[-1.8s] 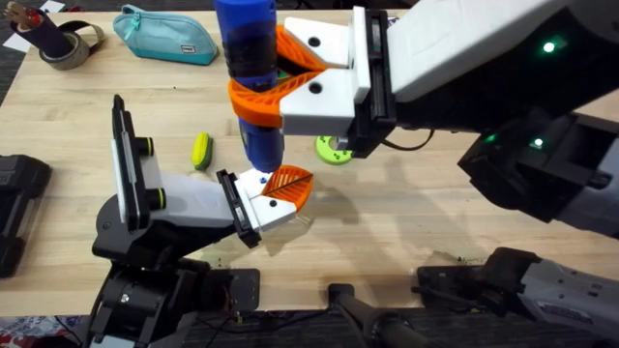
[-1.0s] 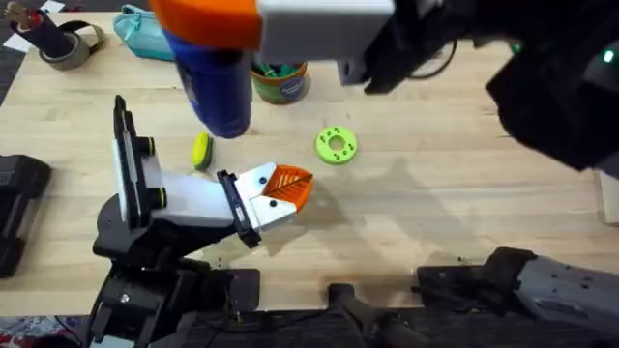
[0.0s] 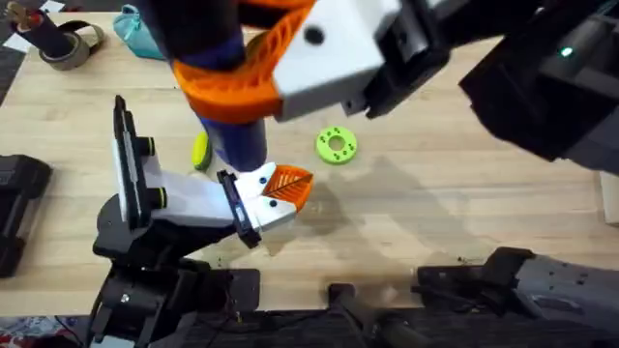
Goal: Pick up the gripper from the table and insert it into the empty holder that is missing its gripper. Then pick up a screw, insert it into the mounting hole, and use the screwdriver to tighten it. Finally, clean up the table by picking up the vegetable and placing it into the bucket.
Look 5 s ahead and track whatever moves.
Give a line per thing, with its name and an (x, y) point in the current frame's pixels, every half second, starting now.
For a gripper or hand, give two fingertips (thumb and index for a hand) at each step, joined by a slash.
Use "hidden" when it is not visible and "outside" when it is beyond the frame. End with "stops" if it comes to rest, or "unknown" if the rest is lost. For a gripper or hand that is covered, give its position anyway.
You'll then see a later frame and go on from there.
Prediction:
blue electric screwdriver: (213, 58) (223, 83) (226, 89) (227, 93) (228, 93) (228, 95) (227, 96) (227, 96) (222, 78) (259, 34) (317, 47)
right gripper: (173, 65)/(189, 2) (200, 100)/(209, 43) (204, 102)/(212, 50) (208, 104)/(214, 55) (209, 105)/(214, 56) (210, 107)/(214, 58) (209, 108)/(214, 60) (209, 108)/(214, 60) (200, 94)/(208, 43) (235, 18)/(249, 8) (293, 35)/(308, 28)

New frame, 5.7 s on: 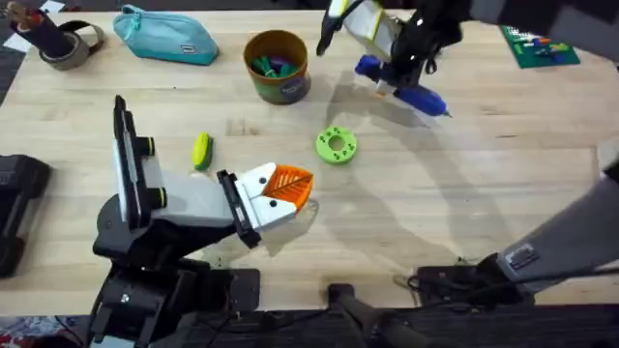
blue electric screwdriver: (401, 86) (410, 101) (408, 102) (406, 102) (406, 102) (406, 102) (406, 102) (406, 102) (406, 102) (403, 104) (398, 192)
left gripper: (311, 173)/(313, 176) (311, 173)/(313, 176) (309, 171)/(314, 180) (289, 140)/(322, 187) (244, 98)/(293, 126) (183, 86)/(241, 92) (159, 131)/(211, 128) (158, 144)/(214, 135) (159, 150)/(215, 140) (165, 143)/(219, 136) (165, 133)/(219, 127)
right gripper: (379, 96)/(395, 77) (387, 110)/(401, 93) (383, 114)/(399, 95) (378, 115)/(405, 71) (393, 87)/(418, 44) (416, 79)/(438, 37) (416, 82)/(440, 41) (416, 82)/(440, 41) (415, 83)/(439, 41) (424, 81)/(468, 50) (436, 88)/(499, 65)
human hand: outside outside outside outside outside outside outside outside (395, 163)/(408, 157) (393, 135)/(406, 119) (386, 198)/(408, 184)

